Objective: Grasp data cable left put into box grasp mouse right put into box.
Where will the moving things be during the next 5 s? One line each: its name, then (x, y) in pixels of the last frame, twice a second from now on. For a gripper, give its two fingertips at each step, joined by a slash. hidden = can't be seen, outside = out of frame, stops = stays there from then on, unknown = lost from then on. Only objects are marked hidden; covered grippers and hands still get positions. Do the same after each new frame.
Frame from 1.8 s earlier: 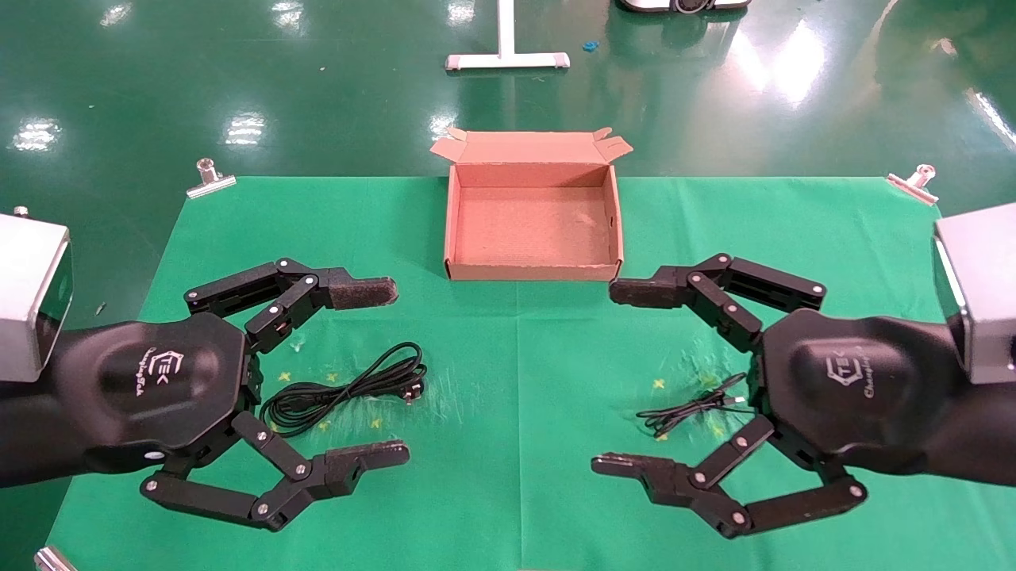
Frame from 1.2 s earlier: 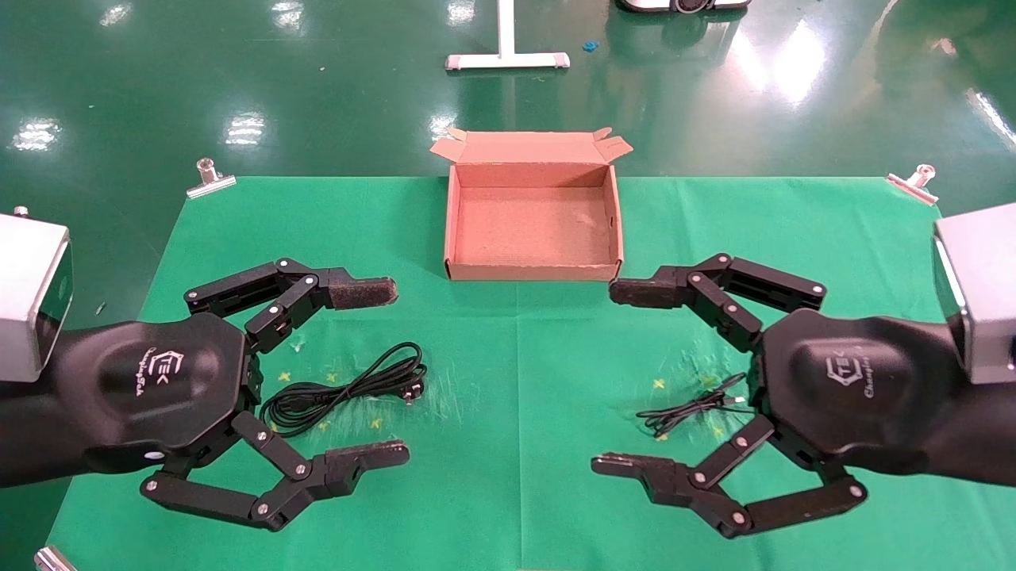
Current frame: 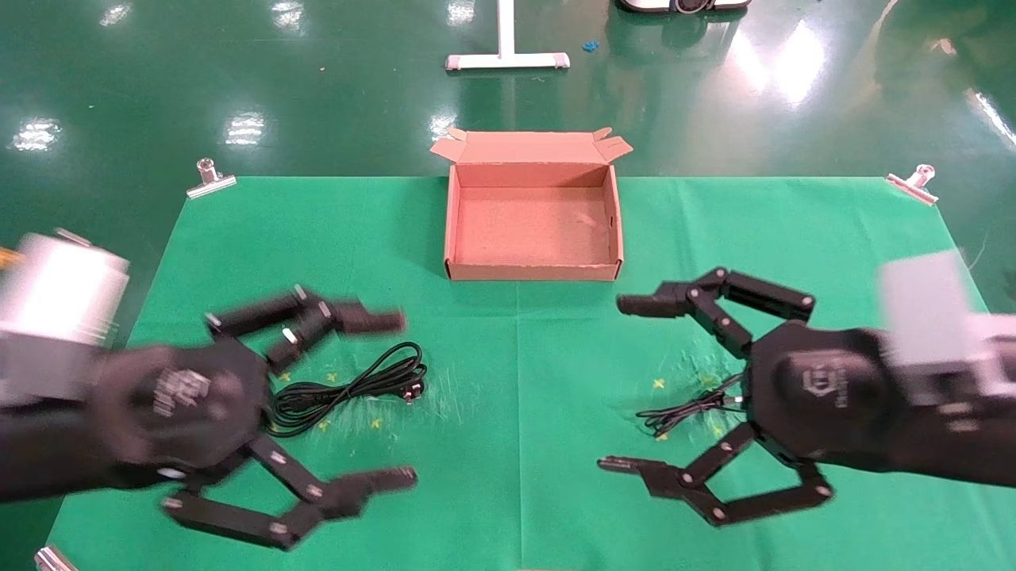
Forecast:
robot's left gripper: (402, 484)/(397, 373) (362, 472)/(353, 400) (346, 418)/(334, 356) (346, 410)/(333, 350) stops
robot's right gripper: (625, 444)/(638, 331) (639, 435)/(654, 335) (642, 440)/(656, 337) (648, 444)/(661, 341) (652, 442)/(665, 340) (654, 446)/(666, 347) (653, 450)/(664, 351) (674, 462)/(678, 381) (673, 443)/(680, 375) (675, 438)/(686, 373) (678, 435)/(690, 371)

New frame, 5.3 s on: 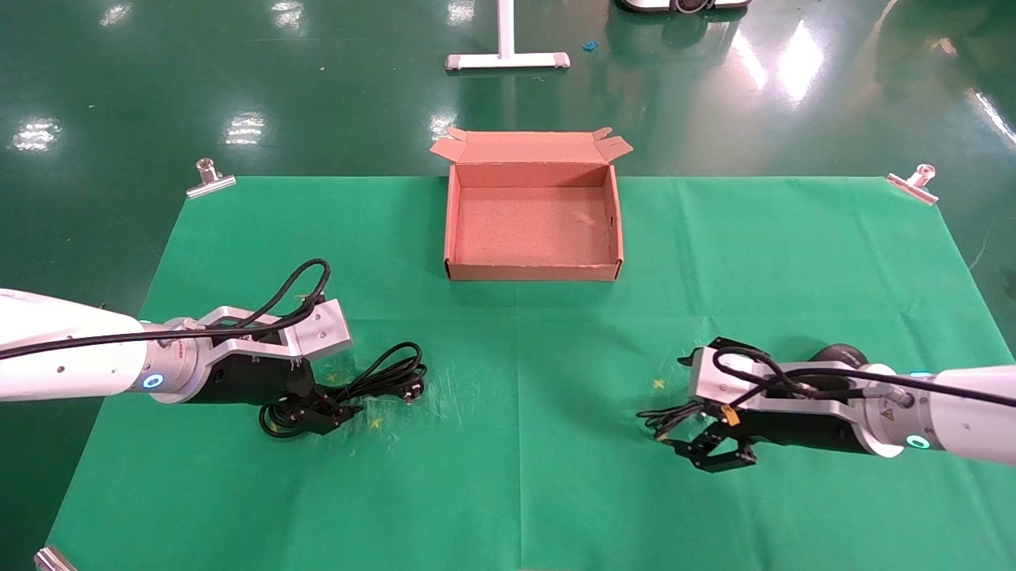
coiled black power cable: (343, 390) (344, 384) (344, 379) (348, 363) (397, 287) (522, 213) (547, 233) (546, 247) stops
black wired mouse: (787, 385) (786, 385) (785, 384) (777, 382) (757, 351) (763, 249) (810, 239) (776, 219) (749, 214) (522, 192) (514, 186)
robot's left gripper: (352, 406)/(339, 350) (353, 399)/(344, 357) (354, 387)/(350, 369) (355, 376)/(354, 368) (406, 290)/(404, 281) (512, 226)/(512, 217) (552, 234)/(552, 226) (530, 223)/(529, 208) (414, 181)/(406, 145) (402, 192)/(387, 133) (401, 196)/(384, 131)
robot's right gripper: (677, 434)/(689, 372) (675, 428)/(685, 378) (674, 414)/(678, 391) (674, 405)/(675, 399) (693, 324)/(694, 320) (789, 198)/(791, 194) (833, 180)/(835, 175) (823, 155)/(825, 150) (739, 122)/(741, 117) (522, 99)/(523, 94) (489, 138)/(490, 133)

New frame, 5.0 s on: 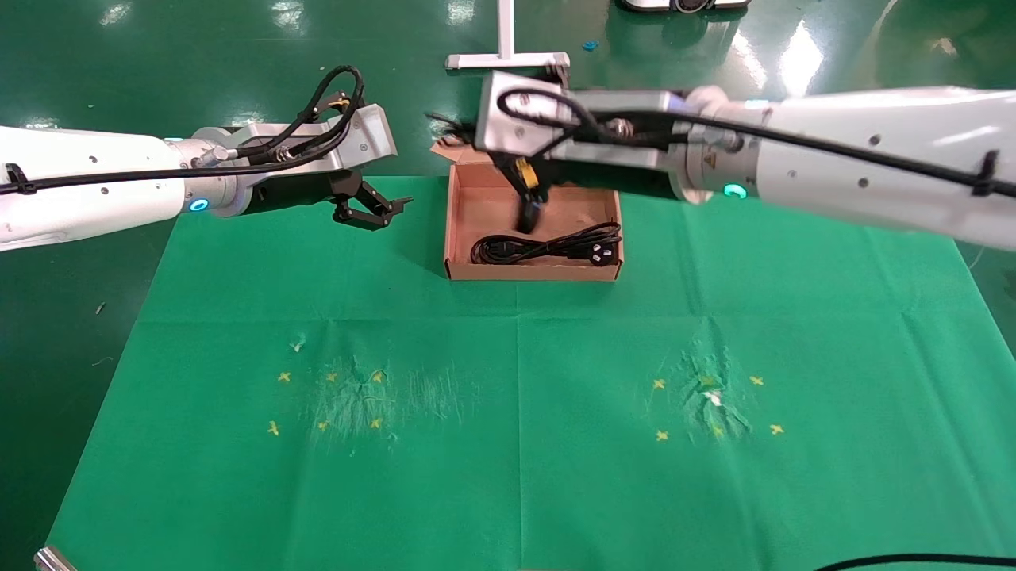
black wired mouse: (514, 186) (542, 207) stops
robot's left gripper: (401, 196)/(384, 131) (401, 196)/(384, 131) (401, 197)/(384, 132) (401, 196)/(384, 131) (401, 196)/(384, 131) (402, 199)/(384, 134) (425, 246)/(403, 184) (450, 296)/(424, 232) (453, 337)/(428, 260) (415, 404)/(400, 294) (377, 460)/(373, 321)
robot's right gripper: (489, 138)/(490, 133) (522, 176)/(522, 172) (535, 195)/(536, 190) (533, 202)/(536, 183) (538, 264)/(551, 216) (546, 321)/(568, 251) (562, 368)/(585, 281) (604, 425)/(619, 307) (622, 444)/(631, 314) stops

